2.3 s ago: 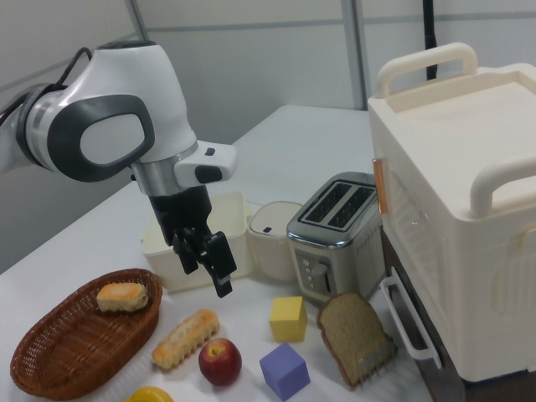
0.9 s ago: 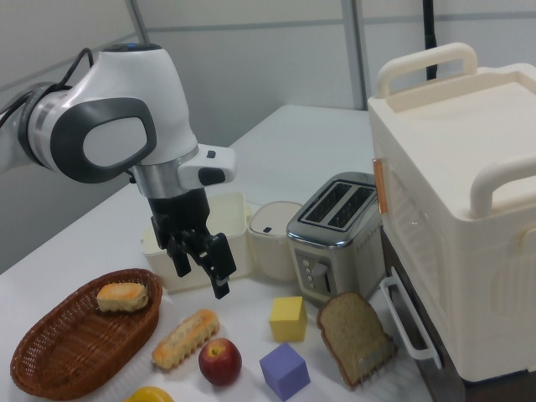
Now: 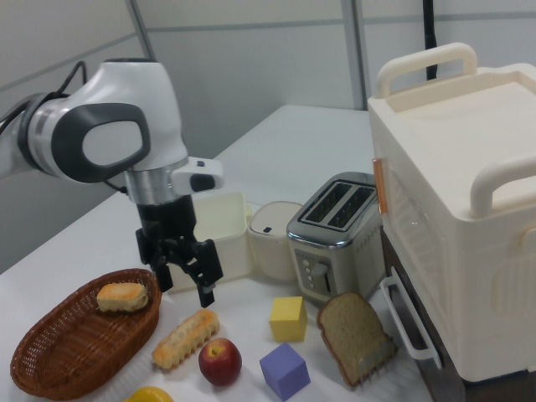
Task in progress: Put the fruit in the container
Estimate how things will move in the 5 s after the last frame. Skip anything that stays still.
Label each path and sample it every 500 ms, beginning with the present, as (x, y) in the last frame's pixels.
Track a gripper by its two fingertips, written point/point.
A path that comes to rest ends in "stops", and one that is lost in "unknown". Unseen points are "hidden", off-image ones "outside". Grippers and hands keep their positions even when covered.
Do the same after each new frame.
gripper: (208, 304)/(170, 290) (193, 301)/(160, 287) (163, 302)/(132, 290) (125, 313)/(92, 303) (116, 320)/(81, 311) (125, 336)/(100, 317) (126, 354)/(103, 338) (139, 360)/(92, 362) (165, 374)/(117, 387) (180, 388)/outside (184, 399)/outside

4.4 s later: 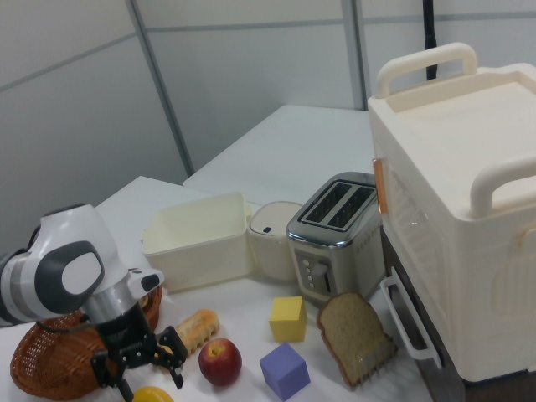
yellow banana: (149, 397) (149, 397) (149, 397) (150, 397) (151, 397) (149, 398) (145, 400) (147, 371) (150, 337) (152, 304) (155, 272)
gripper: (179, 385)/(133, 399) (183, 397)/outside outside (191, 396)/outside (185, 400)/outside outside outside outside (178, 346)/(163, 348) (167, 276)/(152, 277) (173, 271)/(160, 271)

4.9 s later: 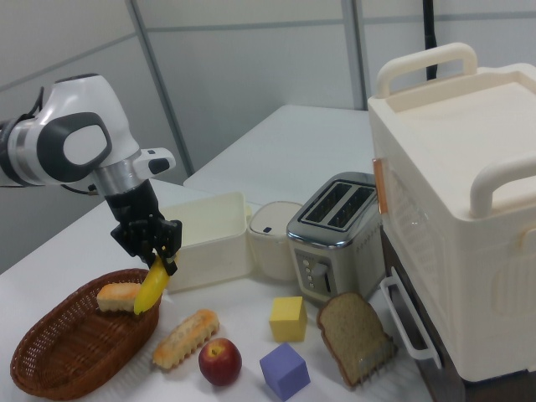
yellow banana: (152, 279) (163, 247) (173, 219) (183, 208) (194, 198) (206, 202) (219, 224) (226, 236) hidden hidden hidden
gripper: (173, 273)/(159, 273) (180, 258)/(167, 258) (187, 219)/(175, 218) (201, 196)/(191, 195) (209, 195)/(200, 194) (211, 204)/(201, 202) (218, 202)/(194, 199) (208, 214)/(188, 212) (170, 250)/(155, 245) (199, 276)/(172, 254) (188, 278)/(159, 255)

